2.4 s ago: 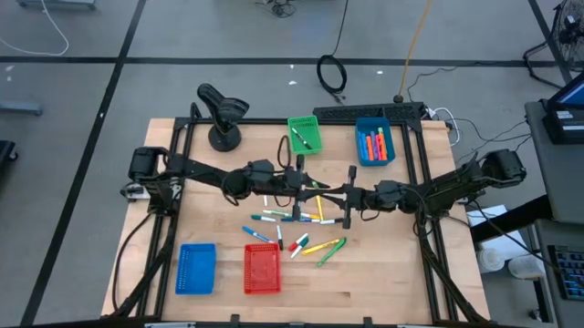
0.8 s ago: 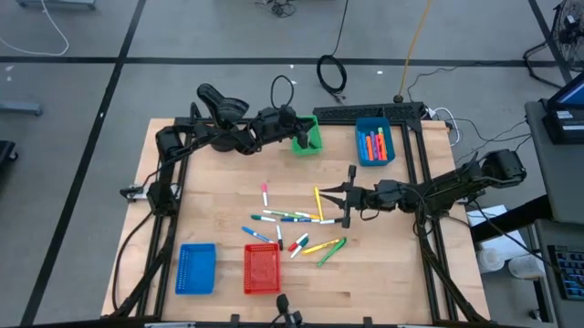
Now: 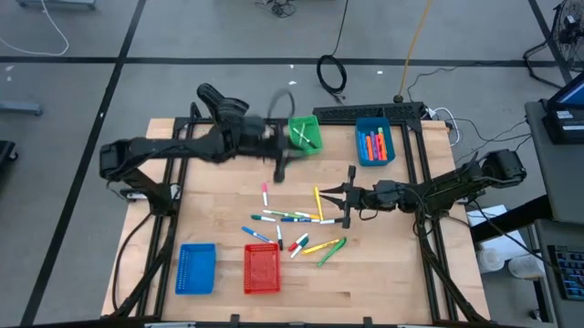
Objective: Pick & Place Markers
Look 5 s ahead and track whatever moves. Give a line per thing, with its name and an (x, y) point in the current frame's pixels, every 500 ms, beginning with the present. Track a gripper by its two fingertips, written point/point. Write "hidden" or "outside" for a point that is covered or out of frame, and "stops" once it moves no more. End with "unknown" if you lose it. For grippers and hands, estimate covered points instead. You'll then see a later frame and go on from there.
green and white marker: (277, 213) hidden (277, 213) (279, 213) (280, 212) (280, 208) (287, 181) (298, 149) (302, 144) (306, 139) (309, 137)
robot's left gripper: (308, 151)/(308, 156) (295, 201)/(291, 218) (286, 199)/(284, 213) (282, 203)/(280, 216) (280, 210)/(279, 214) (280, 206)/(279, 208) (293, 183)/(293, 185) (307, 126)/(307, 127) (305, 121)/(305, 121) (306, 124)/(308, 125) (311, 129)/(312, 131)

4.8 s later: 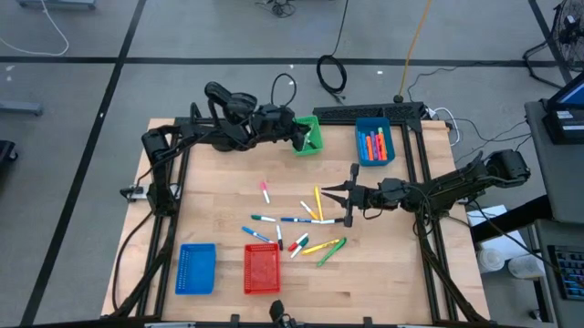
light blue marker: (257, 235) (257, 235) (257, 235) (257, 235) (257, 235) (257, 235) (257, 235) (259, 234) (264, 231) (275, 219) (295, 186)
robot's left gripper: (308, 126)/(310, 128) (314, 149)/(314, 153) (304, 189)/(303, 201) (257, 207)/(254, 223) (252, 218)/(250, 232) (254, 225)/(251, 239) (252, 226)/(249, 240) (252, 231)/(250, 236) (250, 229)/(250, 231) (267, 218)/(266, 221) (286, 184)/(286, 186)

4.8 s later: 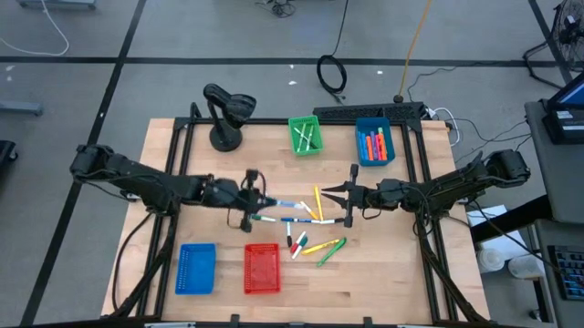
light blue marker: (286, 204) (309, 159) (320, 131) (312, 126) (306, 132) (305, 136) stops
robot's left gripper: (276, 201)/(276, 203) (299, 161)/(299, 163) (315, 132)/(316, 133) (297, 134)/(298, 134) (296, 133)/(301, 136) (307, 159)/(308, 165) (309, 216)/(305, 225) (300, 206)/(298, 220) stops
robot's right gripper: (321, 192)/(321, 190) (322, 188)/(323, 186) (337, 172)/(338, 170) stops

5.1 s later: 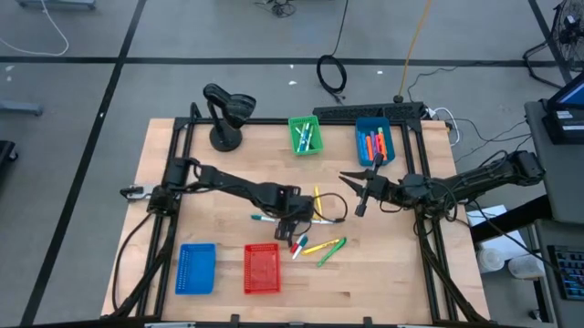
dark blue marker: (300, 220) (301, 220) (300, 218) (308, 180) (310, 131) (309, 129) (307, 136) stops
robot's left gripper: (296, 210)/(293, 223) (295, 216)/(293, 225) (291, 217)/(290, 219) (303, 184)/(303, 186) (303, 127)/(305, 128) (306, 131)/(308, 132) (304, 128)/(307, 131) (269, 155)/(270, 163) (238, 194)/(237, 202) (227, 191)/(227, 199) (227, 191)/(227, 198)

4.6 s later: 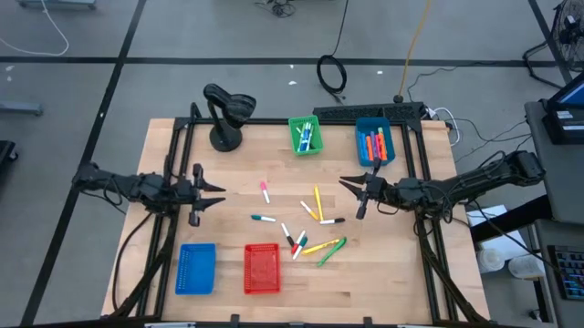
green highlighter: (331, 251) (331, 251) (331, 251) (331, 251) (331, 251) (330, 250) (329, 248) (326, 244) (317, 228) (308, 212) (304, 214)
robot's left gripper: (226, 191)/(226, 198) (227, 190)/(227, 198) (227, 190)/(227, 198) (227, 190)/(227, 198) (227, 190)/(227, 198) (227, 190)/(227, 198) (227, 190)/(227, 198) (227, 190)/(227, 198) (226, 187)/(226, 195) (229, 198)/(228, 206) (265, 199)/(265, 207)
robot's right gripper: (340, 179)/(340, 177) (337, 188)/(338, 186) (333, 251)/(329, 236) (341, 264)/(336, 253) (341, 255)/(337, 245) (344, 249)/(341, 242) (340, 247)/(339, 245) (332, 247)/(331, 245) (315, 223)/(314, 221) (308, 213)/(308, 211) (304, 215)/(304, 213)

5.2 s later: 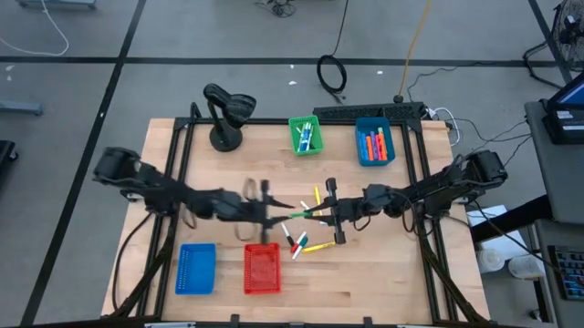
green highlighter: (302, 214) (300, 215) (284, 207) (263, 190) (258, 177) (253, 165) (257, 162) (262, 163) (266, 162) (269, 168) (272, 174)
pink-capped white marker: hidden (265, 191) hidden hidden hidden (253, 190) stops
robot's left gripper: (294, 208)/(294, 216) (290, 190)/(292, 198) (249, 160)/(252, 166) (252, 178)/(256, 183) (253, 161)/(257, 167) (240, 149)/(250, 159) (250, 159)/(259, 169) (250, 160)/(259, 170) (257, 169)/(257, 170) (255, 169)/(255, 170) (263, 174)/(264, 175)

